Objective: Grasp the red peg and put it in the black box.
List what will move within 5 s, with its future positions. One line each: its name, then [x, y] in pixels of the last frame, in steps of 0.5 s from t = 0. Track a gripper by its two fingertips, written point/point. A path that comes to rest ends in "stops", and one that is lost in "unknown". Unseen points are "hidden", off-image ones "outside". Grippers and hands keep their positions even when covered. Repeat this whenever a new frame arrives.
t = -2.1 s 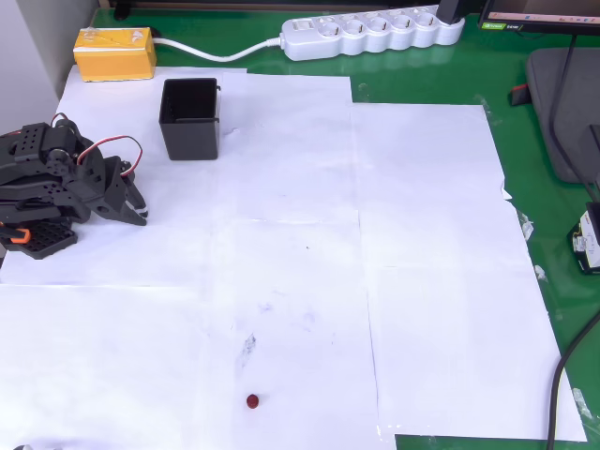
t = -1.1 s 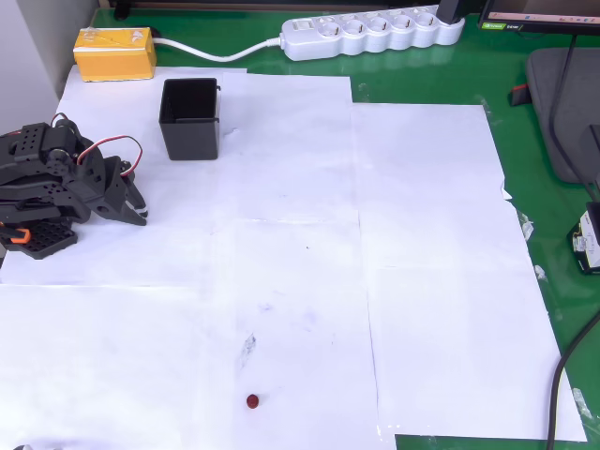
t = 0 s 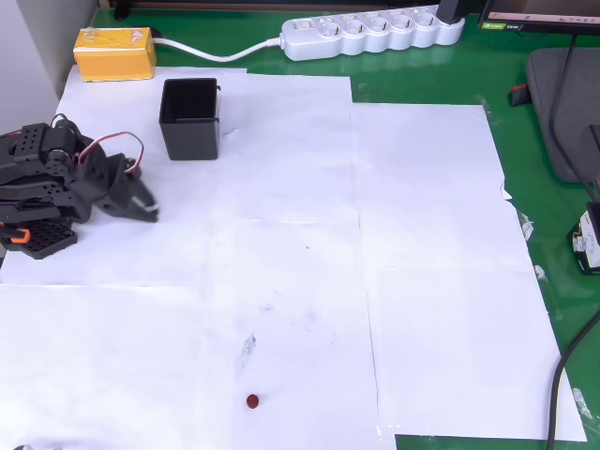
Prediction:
black robot gripper: [157, 220]/[157, 212] [201, 219]/[200, 211] [222, 227]/[220, 220] [241, 229]/[240, 220] [253, 235]/[253, 223] [265, 242]/[266, 227] [253, 273]/[262, 236] [213, 356]/[244, 313] [213, 384]/[248, 341] [218, 410]/[256, 365] [238, 424]/[275, 378]

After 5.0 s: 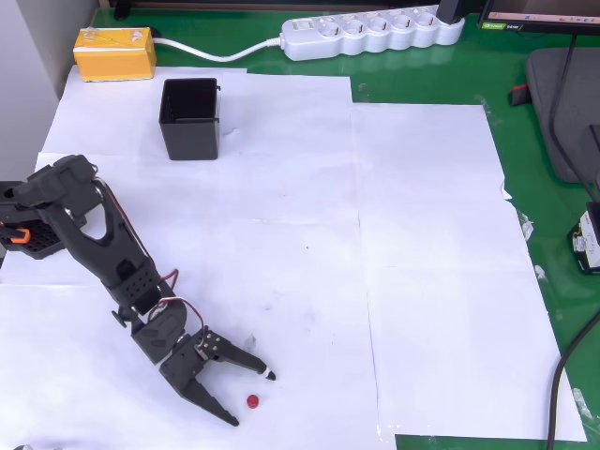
red peg: [252, 401] [252, 401] [252, 401] [257, 395] [262, 388] [257, 370] [255, 374] [255, 374] [255, 374] [255, 374] [258, 370]
black robot gripper: [238, 424]/[275, 378] [244, 425]/[279, 379] [249, 423]/[284, 376] [257, 412]/[285, 375] [264, 400]/[285, 374] [272, 390]/[276, 381] [247, 415]/[278, 376] [245, 400]/[276, 359] [247, 391]/[277, 348] [249, 389]/[278, 349] [254, 383]/[274, 354]

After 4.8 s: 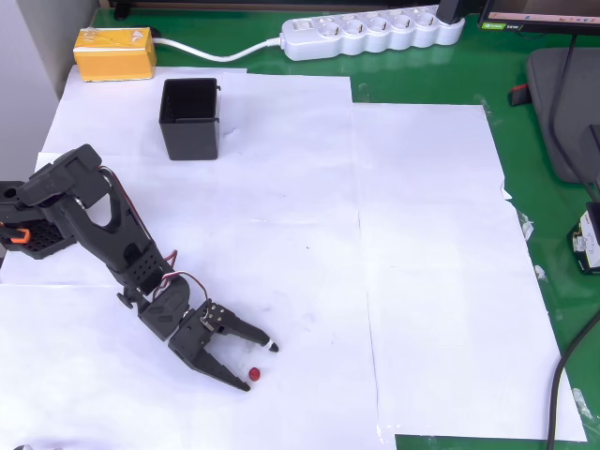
red peg: [255, 374] [262, 364] [262, 364] [258, 342] [230, 268] [211, 205] [196, 142] [192, 99] [193, 107] [201, 118] [204, 122]
black robot gripper: [249, 389]/[277, 351] [262, 374]/[270, 360] [262, 374]/[270, 360] [256, 352]/[265, 338] [225, 278]/[235, 265] [204, 215]/[214, 201] [188, 153]/[197, 138] [187, 109]/[192, 96] [187, 98]/[191, 80] [188, 109]/[193, 93] [180, 145]/[186, 132]

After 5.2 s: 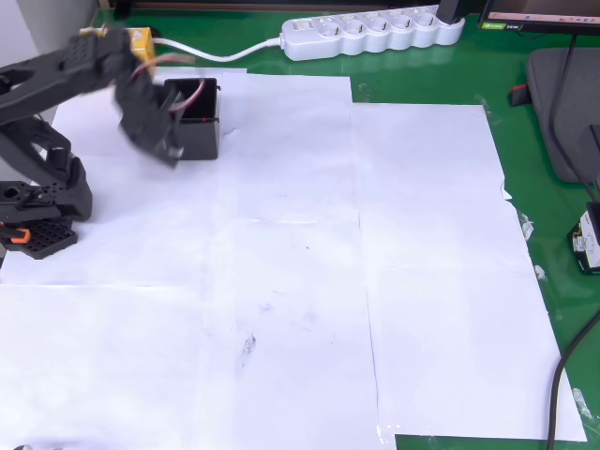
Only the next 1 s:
black robot gripper: [174, 166]/[180, 155] [162, 203]/[165, 193] [150, 240]/[151, 232]

